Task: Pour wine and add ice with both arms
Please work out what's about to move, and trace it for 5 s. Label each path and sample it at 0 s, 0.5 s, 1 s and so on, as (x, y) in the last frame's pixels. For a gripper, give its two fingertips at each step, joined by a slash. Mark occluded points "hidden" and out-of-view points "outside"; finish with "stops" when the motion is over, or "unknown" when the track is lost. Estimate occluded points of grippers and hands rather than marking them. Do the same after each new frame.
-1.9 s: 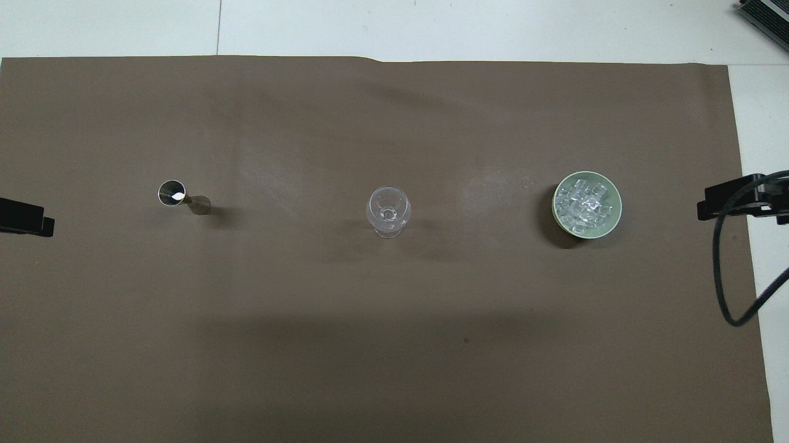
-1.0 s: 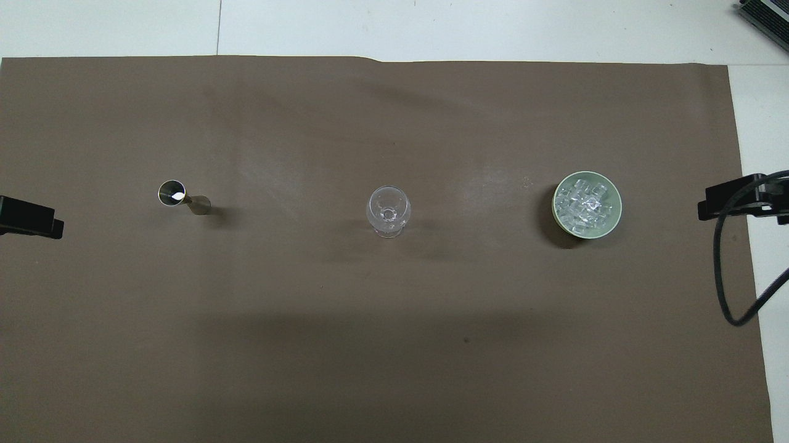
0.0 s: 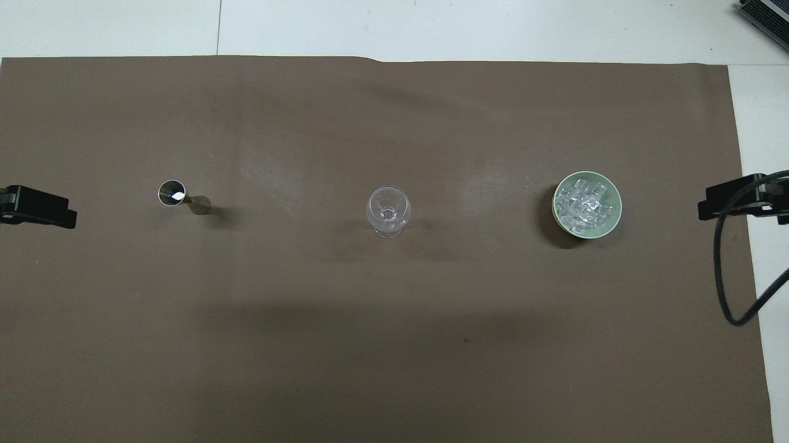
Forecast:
robot's left gripper: (70, 218)/outside (101, 210)/(34, 219) (92, 201)/(35, 225) (86, 193)/(41, 230) (84, 182)/(54, 229) (99, 172)/(82, 223) (113, 166)/(105, 216) (136, 173)/(131, 219) (142, 176)/(138, 221) (143, 179)/(141, 223) (161, 185)/(160, 229)

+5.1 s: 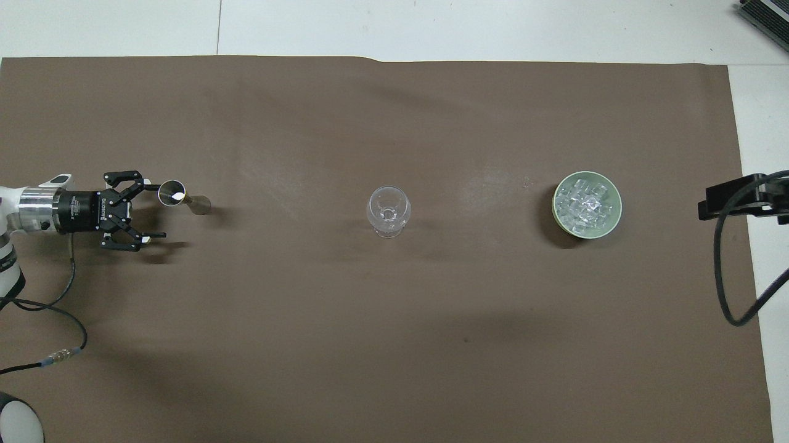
steel jigger: (184, 198) (184, 198) (184, 198) (184, 198) (184, 198) (184, 198) (184, 196) (183, 192) (181, 191) (178, 191) (166, 182)
robot's left gripper: (166, 187)/(165, 231) (171, 182)/(172, 226) (173, 174)/(176, 218) (179, 171)/(182, 215) (183, 169)/(186, 212) (185, 171)/(188, 209) (189, 178)/(191, 201) (191, 184)/(192, 195) (190, 184)/(191, 195) (189, 185)/(190, 195) (179, 176)/(180, 187)

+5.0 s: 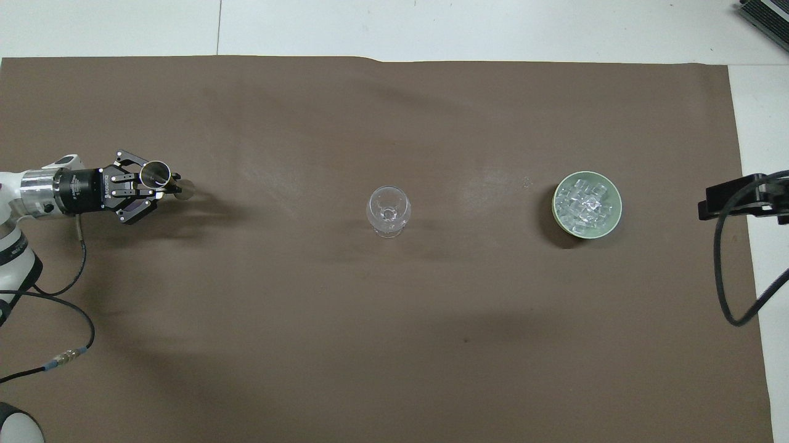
steel jigger: (165, 181) (149, 176) (156, 171) (176, 168) (195, 172) (221, 174) (249, 177) (285, 181) (318, 184) (339, 192) (351, 199)
robot's left gripper: (177, 174)/(178, 185) (162, 170)/(162, 182) (168, 167)/(168, 179) (187, 167)/(186, 179) (209, 170)/(208, 183) (226, 172)/(226, 184) (260, 176)/(260, 188) (293, 180)/(293, 192) (324, 180)/(325, 192) (345, 190)/(346, 203) (350, 194)/(352, 207)

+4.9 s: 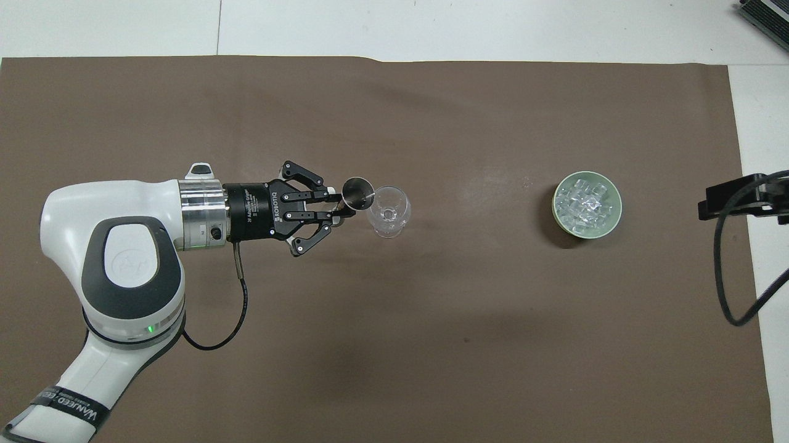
steel jigger: (351, 199) (351, 199) (354, 198) (358, 204) (363, 209) (371, 207) (371, 211) stops
robot's left gripper: (350, 195)/(352, 207) (347, 197)/(350, 209) (346, 198)/(349, 209) (348, 204)/(352, 216) (354, 210)/(357, 222) (360, 203)/(364, 215) (359, 209)/(362, 221) (353, 215)/(356, 227) stops

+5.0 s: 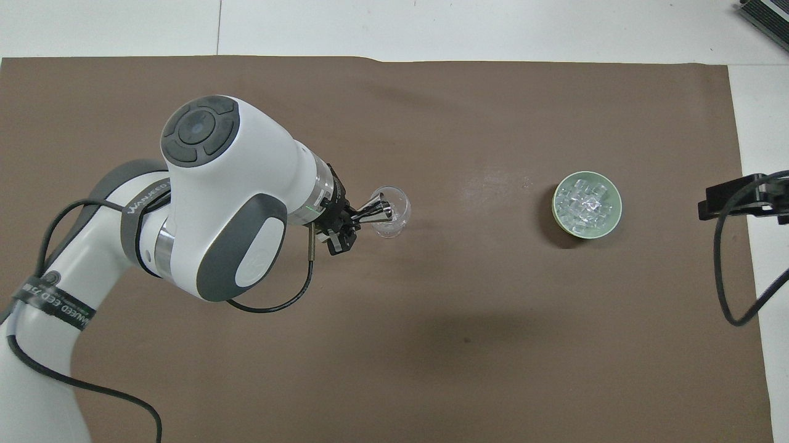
steel jigger: (366, 214) (363, 214) (369, 219) (370, 223) (371, 225) (370, 230) (372, 234) (374, 235) (373, 233) (371, 224) (370, 220)
robot's left gripper: (352, 213)/(355, 224) (347, 215)/(350, 227) (355, 220)/(358, 231) (357, 221)/(360, 232) (356, 224)/(358, 235) (354, 228)/(357, 239) (358, 233)/(361, 245) (358, 235)/(361, 246) (358, 233)/(361, 245) (355, 222)/(359, 234) (354, 218)/(358, 230)

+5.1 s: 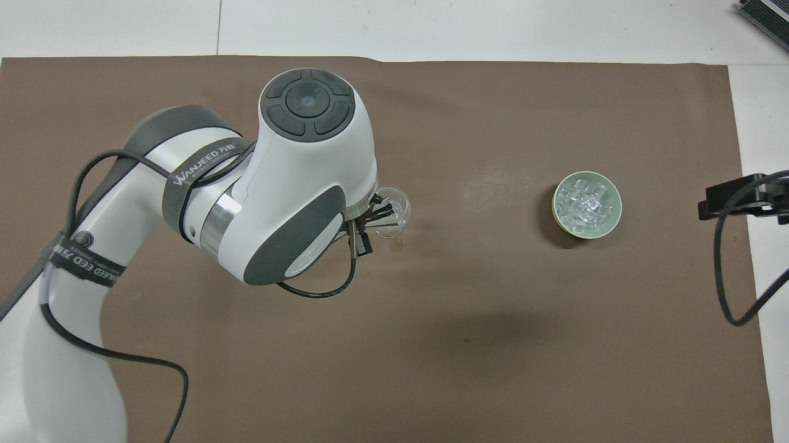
steel jigger: (370, 219) (370, 219) (370, 218) (381, 220) (363, 211) (329, 194) (245, 197) (183, 211) (157, 221) (150, 224) (159, 217)
robot's left gripper: (353, 218)/(357, 229) (353, 217)/(357, 229) (354, 216)/(357, 228) (367, 218)/(370, 230) (366, 210)/(366, 223) (325, 196)/(323, 209) (242, 196)/(236, 209) (185, 209)/(178, 222) (166, 220)/(160, 232) (164, 221)/(159, 233) (175, 214)/(172, 225)

